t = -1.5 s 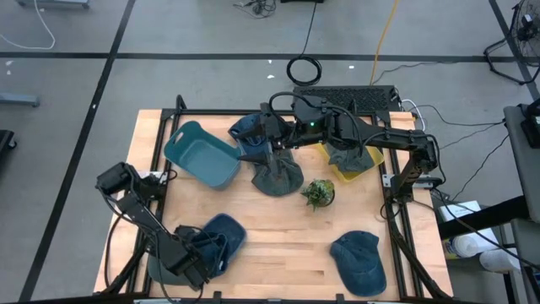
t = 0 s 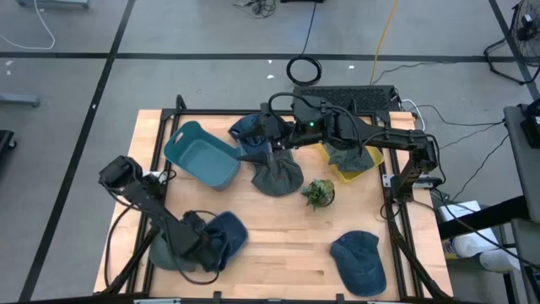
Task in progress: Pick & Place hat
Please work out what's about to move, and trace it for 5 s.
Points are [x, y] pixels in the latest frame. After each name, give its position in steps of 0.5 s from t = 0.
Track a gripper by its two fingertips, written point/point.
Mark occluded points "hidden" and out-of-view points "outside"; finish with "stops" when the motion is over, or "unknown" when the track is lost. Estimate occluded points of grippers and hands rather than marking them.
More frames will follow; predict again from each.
gray-green cap: [175, 249] [184, 230] [194, 210] [205, 194] [219, 167] [231, 157] [240, 162] [249, 167] [260, 172] [258, 176] [257, 182]
blue cap: [221, 241] [229, 231] [237, 221] [240, 212] stops
robot's left gripper: [167, 235]/[167, 236] [177, 219]/[177, 219] [185, 199]/[185, 200] [187, 188]/[187, 188] [210, 163]/[210, 163] [223, 151]/[224, 151] [227, 154]/[228, 154] [234, 151]/[234, 151] [249, 156]/[249, 156] [249, 158]/[249, 158] [248, 166]/[248, 166]
robot's right gripper: [238, 158]/[236, 139] [239, 158]/[237, 140] [240, 157]/[239, 140] [256, 156]/[251, 138] [257, 165]/[253, 144] [262, 160]/[260, 139] [266, 148]/[266, 129] [269, 141]/[270, 127] [271, 141]/[274, 128] [258, 151]/[263, 140] [255, 162]/[258, 152]

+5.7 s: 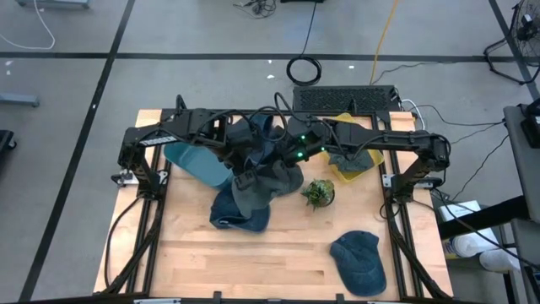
gray-green cap: [259, 185] [274, 181] [296, 172] [341, 146] [350, 138] [346, 140] [342, 141] [344, 143] [346, 145] [347, 147] [348, 149]
robot's left gripper: [250, 170]/[250, 170] [251, 172]/[252, 174] [240, 153]/[242, 160] [231, 138]/[234, 146] [223, 123]/[224, 134] [219, 126]/[219, 136] [231, 149]/[230, 157] [212, 149]/[211, 158] [208, 156]/[208, 165] stops
robot's right gripper: [257, 174]/[260, 166] [261, 168]/[261, 168] [298, 154]/[298, 154] [346, 120]/[346, 120] [359, 116]/[359, 116] [344, 126]/[344, 126] [344, 125]/[344, 125] [345, 124]/[345, 124] [347, 128]/[347, 128] [344, 134]/[344, 134] [349, 126]/[349, 126]

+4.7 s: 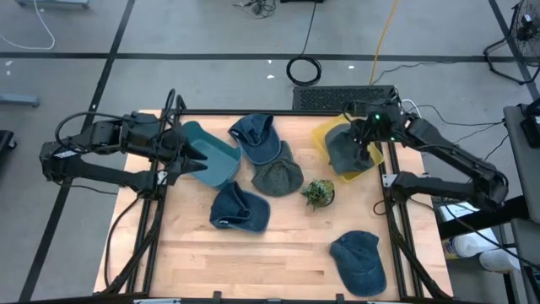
robot's right gripper: [345, 133]/[345, 133] [346, 132]/[347, 132] [351, 136]/[354, 127] [348, 135]/[354, 124] [351, 140]/[351, 140] [341, 154]/[341, 154] [339, 163]/[339, 163] [337, 140]/[337, 140] [324, 111]/[326, 108] [292, 137]/[294, 131] [282, 153]/[284, 146]

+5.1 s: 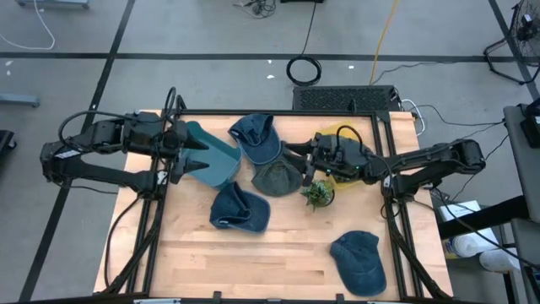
robot's left gripper: [209, 148]/[210, 164] [208, 149]/[209, 165] [197, 150]/[202, 168] [198, 151]/[203, 168] [199, 156]/[205, 171] [223, 160]/[227, 177] [228, 165]/[230, 183] [231, 168]/[233, 186] [233, 173]/[233, 191] [238, 170]/[237, 189] [244, 175]/[246, 193]
robot's right gripper: [282, 153]/[285, 146] [282, 152]/[286, 144] [282, 155]/[285, 147] [283, 154]/[286, 147] [283, 157]/[285, 149] [286, 151]/[287, 144] [300, 152]/[302, 143] [318, 149]/[320, 140] stops

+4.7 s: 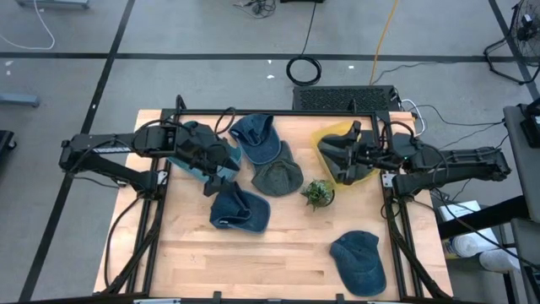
blue cap: [256, 139] [256, 139] [256, 139] [256, 139] [256, 139] [256, 139] [256, 139] [256, 140] [256, 141] [257, 146] [258, 150]
robot's left gripper: [240, 170]/[240, 189] [247, 175]/[249, 194] [262, 166]/[264, 188] [275, 171]/[279, 193] [280, 183]/[282, 204] [277, 175]/[281, 194] [278, 175]/[281, 193] [279, 185]/[280, 190] [278, 190]/[278, 191] [280, 187]/[280, 188] [275, 175]/[276, 176]
robot's right gripper: [320, 149]/[321, 141] [319, 150]/[320, 141] [320, 149]/[321, 140] [321, 146]/[323, 137] [321, 146]/[323, 137] [321, 146]/[323, 137] [322, 145]/[324, 136] [323, 144]/[324, 135] [329, 137]/[330, 128] [328, 141]/[330, 126] [338, 134]/[338, 117]

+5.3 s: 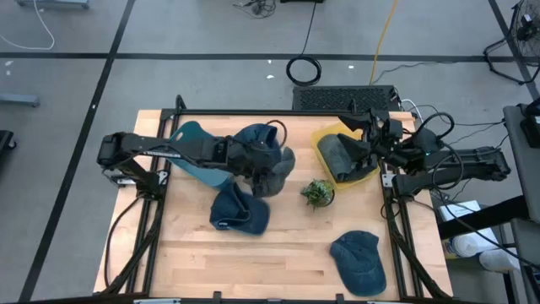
gray-green cap: [272, 173] [275, 166] [281, 151] [287, 124] [280, 123] [273, 129] [267, 133] [269, 139] [270, 141] [269, 140] [267, 137]
robot's left gripper: [274, 173]/[274, 173] [277, 163]/[277, 164] [285, 146]/[285, 146] [286, 125]/[286, 126] [282, 123]/[282, 123] [276, 134]/[276, 135] [271, 136]/[272, 137] [271, 142]/[271, 143] stops
robot's right gripper: [338, 134]/[339, 117] [339, 133]/[339, 117] [345, 128]/[338, 119] [330, 130]/[321, 129] [308, 132]/[305, 133] [289, 135]/[288, 137] [276, 132]/[277, 134] [277, 129]/[280, 131] [276, 133]/[278, 137] [266, 135]/[269, 138] [266, 135]/[269, 137]

